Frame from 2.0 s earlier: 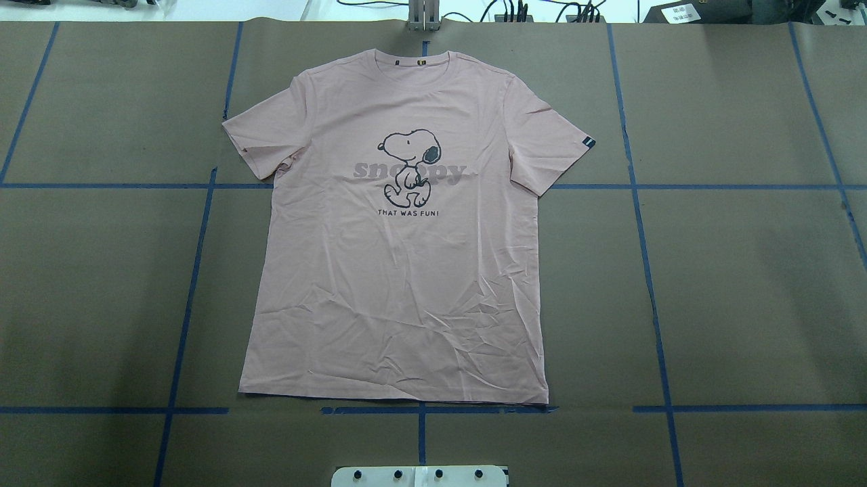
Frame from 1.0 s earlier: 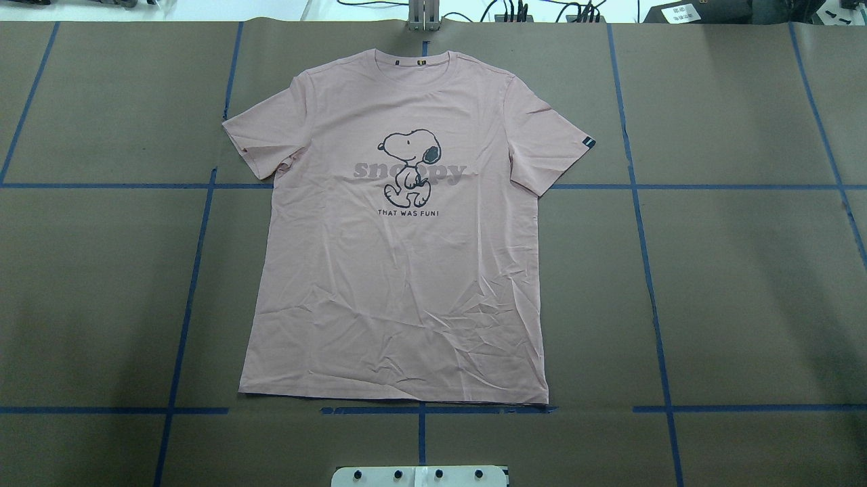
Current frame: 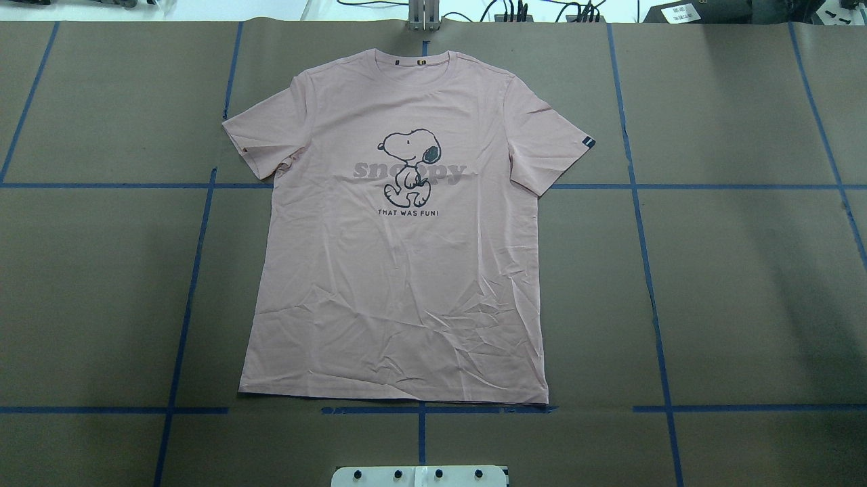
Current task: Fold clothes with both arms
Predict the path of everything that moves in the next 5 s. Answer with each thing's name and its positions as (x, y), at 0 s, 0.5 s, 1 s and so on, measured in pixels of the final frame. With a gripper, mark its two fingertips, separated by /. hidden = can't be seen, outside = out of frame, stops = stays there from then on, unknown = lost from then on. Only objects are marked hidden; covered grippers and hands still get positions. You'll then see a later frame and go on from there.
robot's right gripper: outside (770, 78)/(821, 67) (647, 83)/(694, 82) (592, 106)/(628, 110) (575, 114)/(605, 119) (567, 128)/(596, 132) (570, 133)/(598, 136) (574, 135)/(599, 138) (577, 134)/(592, 136) (571, 128)/(573, 128) (517, 116)/(518, 116)

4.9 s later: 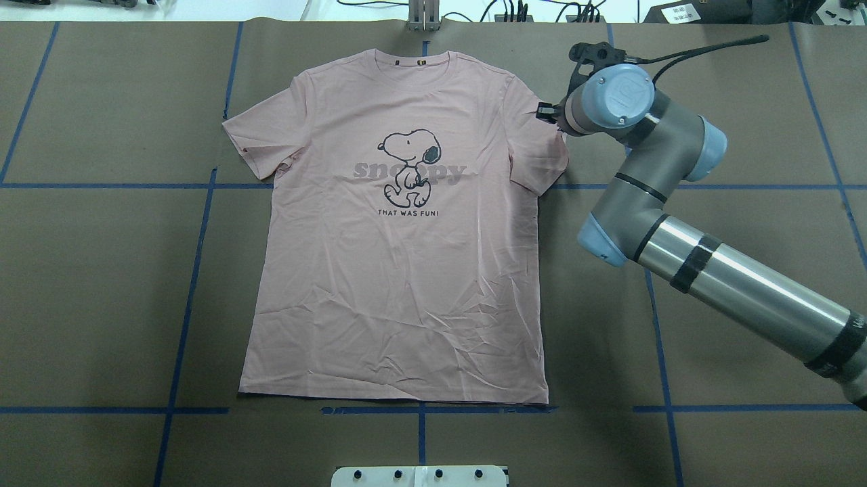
robot's left gripper: outside outside outside outside (15, 83)/(55, 102) (116, 94)/(146, 100) (179, 96)/(208, 101) (211, 111)/(235, 114) (218, 117)/(240, 119) (219, 121)/(238, 123) (221, 123)/(238, 125)
robot's right gripper: (528, 117)/(530, 117) (474, 117)/(475, 117) (461, 119)/(473, 122) (462, 99)/(506, 105) (581, 64)/(631, 61) (729, 64)/(773, 55) (747, 70)/(792, 60) (750, 72)/(794, 63) stops

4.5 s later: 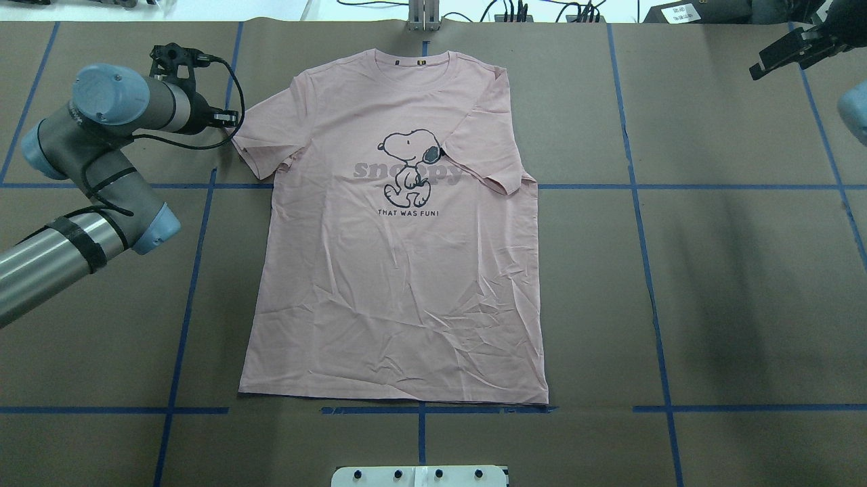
robot's left gripper: (218, 121)/(238, 123) (221, 123)/(238, 125) (234, 126)/(236, 127) (254, 112)/(255, 112) (321, 116)/(321, 116) (351, 120)/(352, 119) (337, 118)/(369, 120) (302, 148)/(350, 152) (251, 222)/(300, 226) (222, 304)/(271, 305) (232, 346)/(264, 344)
robot's right gripper: (752, 75)/(797, 65) (752, 75)/(797, 65) (752, 74)/(797, 64) (752, 74)/(796, 64) (752, 74)/(796, 64) (751, 72)/(795, 62) (738, 70)/(784, 63) (680, 145)/(731, 144) (596, 268)/(650, 279) (558, 343)/(610, 357) (554, 350)/(606, 364)

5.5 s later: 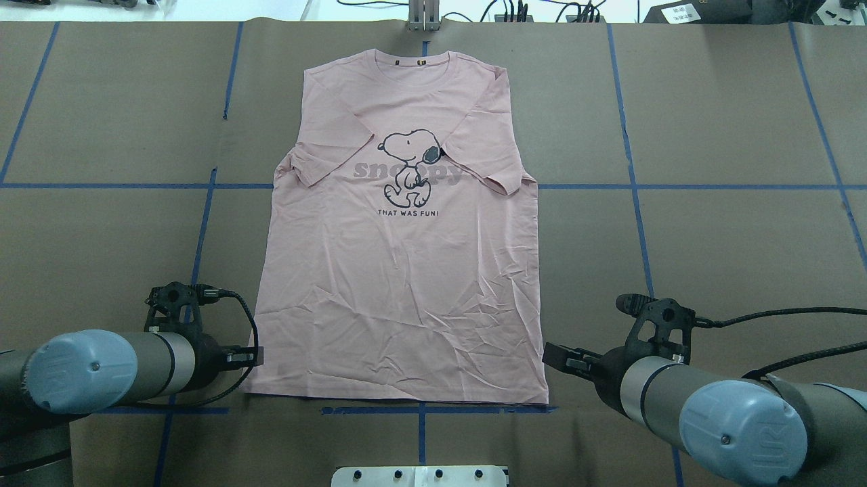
robot's left gripper: (231, 353)/(261, 352) (235, 363)/(262, 363) (241, 374)/(262, 374) (248, 381)/(258, 381) (255, 383)/(256, 383) (269, 383)/(270, 383) (277, 383)/(278, 383) stops
robot's right gripper: (552, 350)/(604, 364) (551, 350)/(604, 364) (551, 350)/(603, 364) (551, 350)/(604, 364) (552, 354)/(603, 368) (532, 378)/(569, 390) (527, 390)/(564, 401) (530, 392)/(560, 401) (527, 391)/(551, 398) (529, 388)/(547, 394) (540, 375)/(541, 376)

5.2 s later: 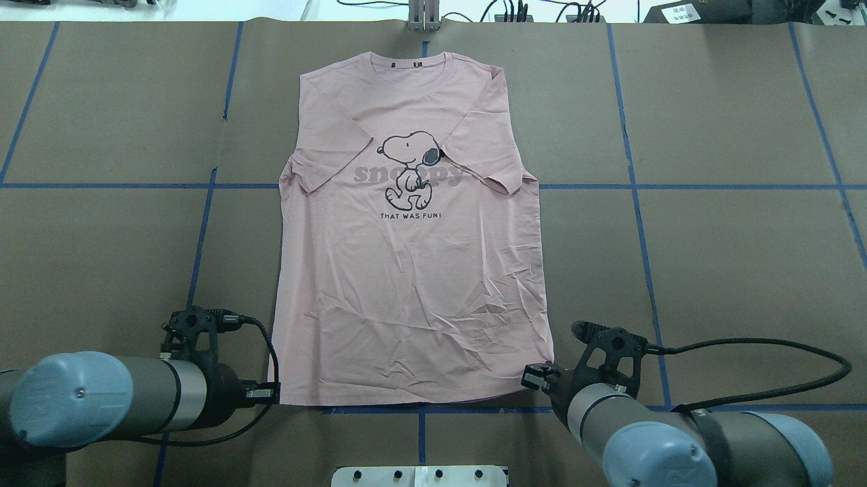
pink Snoopy T-shirt: (409, 237) (405, 314) (404, 289) (400, 254) (395, 241) stops
robot's left gripper: (277, 387)/(278, 387) (229, 423)/(230, 423) (223, 365)/(225, 365) (235, 230)/(236, 230) (237, 191)/(239, 191) (249, 182)/(250, 182) (249, 181)/(257, 182) (227, 186)/(267, 195) (208, 264)/(254, 266) (241, 312)/(268, 308) (263, 329)/(284, 325)
robot's right gripper: (547, 368)/(548, 369) (607, 381)/(608, 381) (579, 325)/(580, 325) (536, 196)/(537, 197) (513, 143)/(514, 143) (510, 145)/(511, 145) (509, 146)/(517, 147) (515, 135)/(558, 137) (545, 139)/(593, 138) stops

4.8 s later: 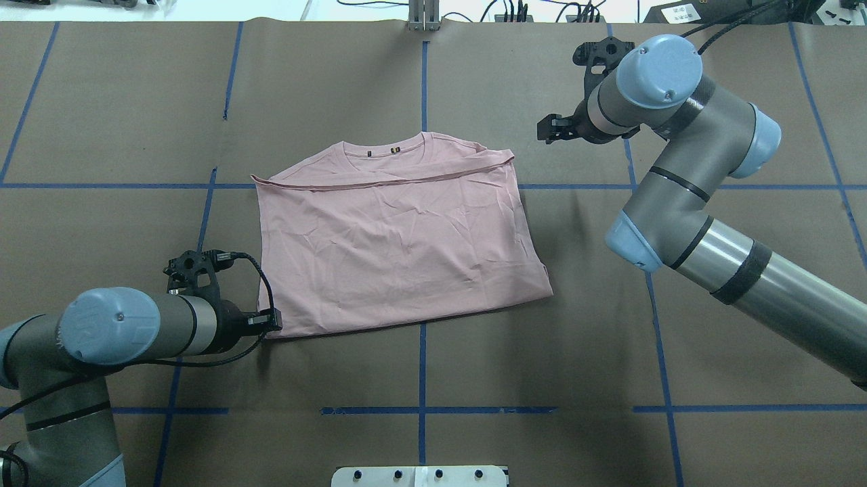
pink Snoopy T-shirt: (397, 239) (397, 239) (397, 238) (369, 213) (344, 182) (318, 168) stops
robot's left gripper: (254, 325)/(278, 320) (273, 328)/(280, 327) (269, 323)/(270, 323) (219, 237)/(220, 237) (220, 131)/(220, 131) (196, 91)/(203, 93) (174, 84)/(217, 97) stops
robot's right gripper: (548, 139)/(596, 138) (549, 139)/(597, 138) (548, 140)/(597, 139) (547, 142)/(595, 142) (548, 144)/(595, 143) (539, 143)/(587, 143) (464, 132)/(508, 141) (417, 138)/(447, 148) (412, 156)/(442, 164) (411, 168)/(437, 174) (418, 173)/(422, 174)

